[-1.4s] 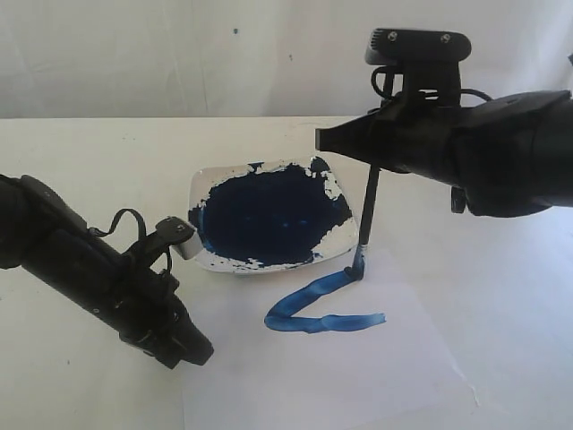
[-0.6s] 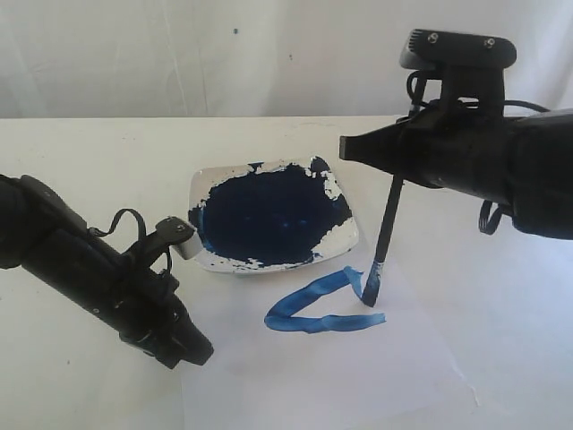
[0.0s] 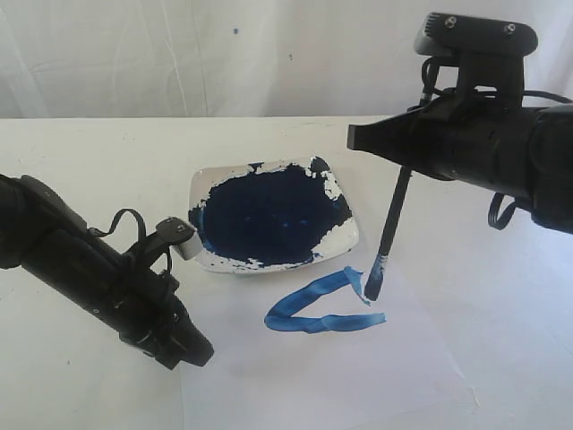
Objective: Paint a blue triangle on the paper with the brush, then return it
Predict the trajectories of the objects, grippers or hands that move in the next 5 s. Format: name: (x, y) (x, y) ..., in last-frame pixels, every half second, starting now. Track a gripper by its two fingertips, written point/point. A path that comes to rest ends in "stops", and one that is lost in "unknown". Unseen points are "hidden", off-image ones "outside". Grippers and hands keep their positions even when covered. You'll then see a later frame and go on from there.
black paintbrush: (402, 183) (402, 192) (401, 201) (401, 211) (391, 206) (382, 192) (378, 183) (373, 162) (372, 168) (394, 160) (414, 146)
robot's left gripper: (208, 357)/(210, 359) (209, 358)/(210, 360) (209, 358)/(210, 360) (209, 358)/(210, 360) (209, 358)/(210, 360) (209, 358)/(210, 360) (209, 358)/(210, 360) (209, 358)/(210, 360) (209, 358)/(210, 359) (209, 358)/(210, 359) (216, 342)/(217, 344)
robot's right gripper: (397, 133)/(407, 133) (402, 155)/(413, 155) (393, 164)/(403, 164) (394, 152)/(404, 152) (381, 146)/(391, 146) (372, 137)/(382, 137) (369, 131)/(378, 131) (366, 112)/(376, 112) (356, 125)/(366, 125) (383, 97)/(394, 97) (411, 81)/(422, 80)

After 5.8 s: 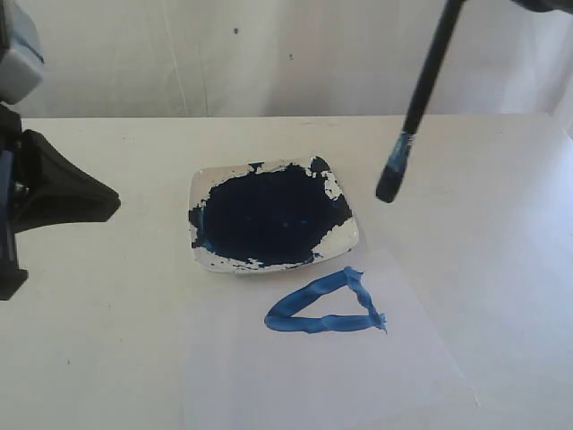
black paintbrush: (428, 79) (332, 79) (317, 110) (302, 142) (297, 170) (298, 195) (301, 200) stops
robot's left gripper: (105, 199)/(107, 203) (113, 209)/(115, 212) (132, 186)/(135, 188) stops
robot's right gripper: outside outside (339, 85)/(342, 92) (336, 100)/(339, 107) (333, 131)/(336, 138) (336, 167)/(338, 173) (334, 165)/(340, 180) (349, 138)/(357, 152) (441, 110)/(441, 110) (497, 73)/(497, 73) outside

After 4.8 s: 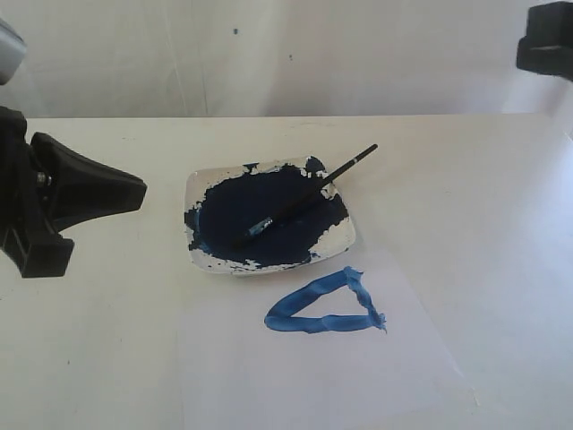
robot's left gripper: (133, 186)/(135, 188) (133, 186)/(135, 188) (133, 186)/(135, 188) (133, 186)/(135, 188) (133, 186)/(135, 188) (133, 186)/(135, 188) (132, 185)/(135, 187) outside outside stops
robot's right gripper: (528, 51)/(528, 51) outside outside outside outside outside outside outside outside outside outside

